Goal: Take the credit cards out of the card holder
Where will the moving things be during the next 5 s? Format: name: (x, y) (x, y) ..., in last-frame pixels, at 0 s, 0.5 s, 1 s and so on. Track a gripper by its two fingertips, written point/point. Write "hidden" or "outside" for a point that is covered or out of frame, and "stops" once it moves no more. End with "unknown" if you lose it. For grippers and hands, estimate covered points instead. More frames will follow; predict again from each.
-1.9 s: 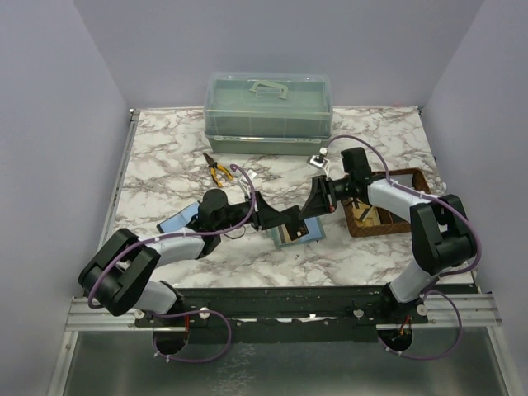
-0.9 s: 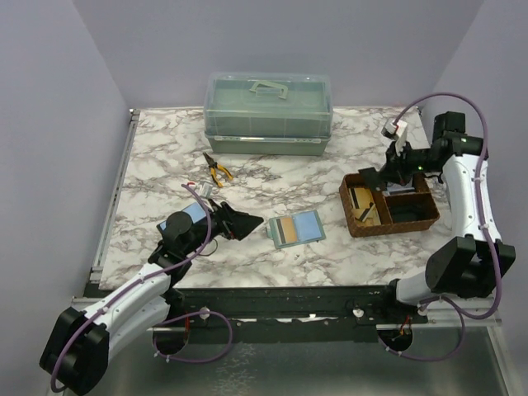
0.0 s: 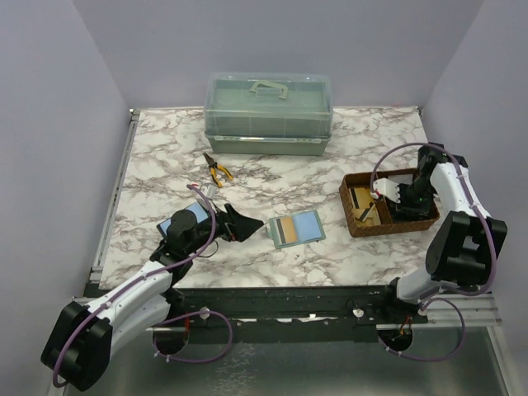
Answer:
left gripper: (264, 222)/(263, 224) (265, 222)/(265, 224) (282, 228)/(282, 230) (287, 228)/(287, 230) (284, 231)/(283, 234) (284, 232)/(283, 234) (284, 231)/(284, 234) (286, 229)/(286, 231) (286, 226)/(286, 228) (277, 224)/(277, 226) (281, 219)/(281, 222)
right gripper: (399, 211)/(403, 215) (398, 189)/(404, 192) (330, 203)/(329, 215) (300, 212)/(304, 217) (290, 222)/(295, 226) (288, 226)/(294, 229) (288, 225)/(295, 228) (291, 224)/(295, 227) (291, 223)/(295, 226) stops

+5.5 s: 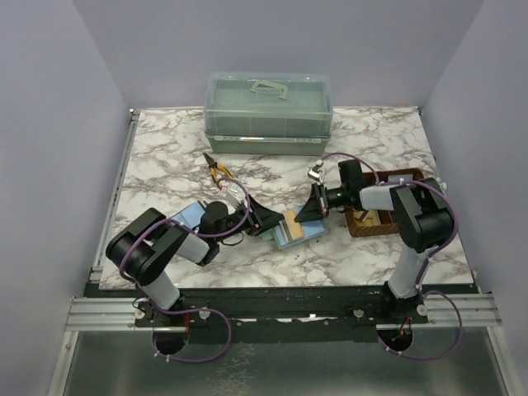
green card holder with blue sleeves: (297, 226) (297, 226) (296, 226) (296, 225) (287, 224) (284, 225) (293, 225) stops
left gripper: (285, 215)/(284, 219) (286, 217)/(285, 220) (288, 219)/(288, 222) (291, 218)/(291, 220) (280, 218)/(280, 220) (278, 219)/(278, 222) (289, 220)/(289, 222) (290, 222)/(290, 225) (280, 222)/(280, 225) (275, 225)/(275, 227) (277, 221)/(277, 223)

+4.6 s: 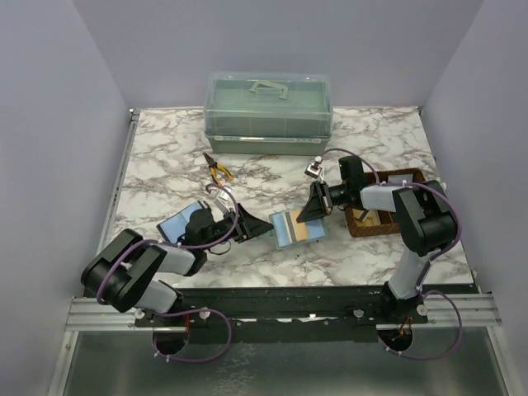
gold credit card with black stripe: (295, 226) (295, 226) (296, 226) (293, 223) (293, 219) (296, 219) (296, 219) (294, 217) (304, 201) (341, 187) (366, 194)
green card holder with blue sleeves: (297, 227) (296, 228) (298, 227) (285, 226) (279, 223) (281, 223) (281, 221) (278, 220) (269, 217) stops
left gripper: (274, 225)/(274, 228) (278, 219)/(278, 222) (281, 221)/(280, 224) (268, 220)/(267, 223) (262, 218)/(261, 221) (265, 218)/(265, 220) (266, 216)/(266, 218) (263, 215)/(263, 218) (254, 213)/(254, 216) stops
right gripper: (295, 220)/(297, 223) (295, 220)/(297, 223) (297, 220)/(299, 223) (295, 219)/(297, 221) (298, 217)/(299, 220) (300, 216)/(302, 218) (300, 216)/(301, 219) (298, 217)/(300, 219) (307, 201)/(309, 203) (342, 185)/(345, 188) (365, 192)/(368, 194)

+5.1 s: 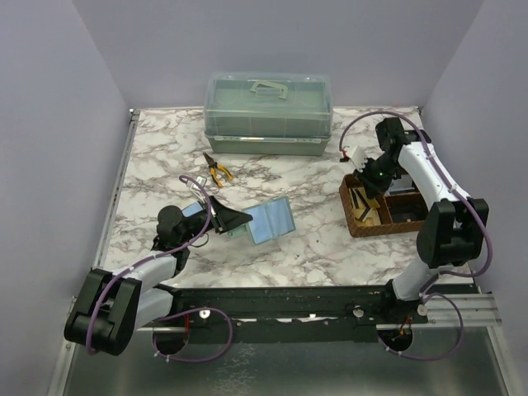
gold credit card with black stripe: (369, 196) (365, 205) stops
left gripper: (253, 216)/(252, 219) (254, 217)/(254, 219) (257, 218)/(257, 220) (260, 221)/(259, 223) (260, 220)/(260, 223) (261, 207)/(260, 210) (242, 172)/(231, 191) (236, 162)/(224, 186) (233, 158)/(219, 185) (233, 165)/(219, 190) (233, 167)/(219, 191)
right gripper: (368, 194)/(370, 196) (366, 205)/(370, 206) (346, 177)/(365, 183) (288, 219)/(294, 219) (294, 227)/(299, 227) (305, 205)/(312, 207) (324, 193)/(345, 200) (366, 156)/(387, 178) (381, 134)/(396, 160) stops

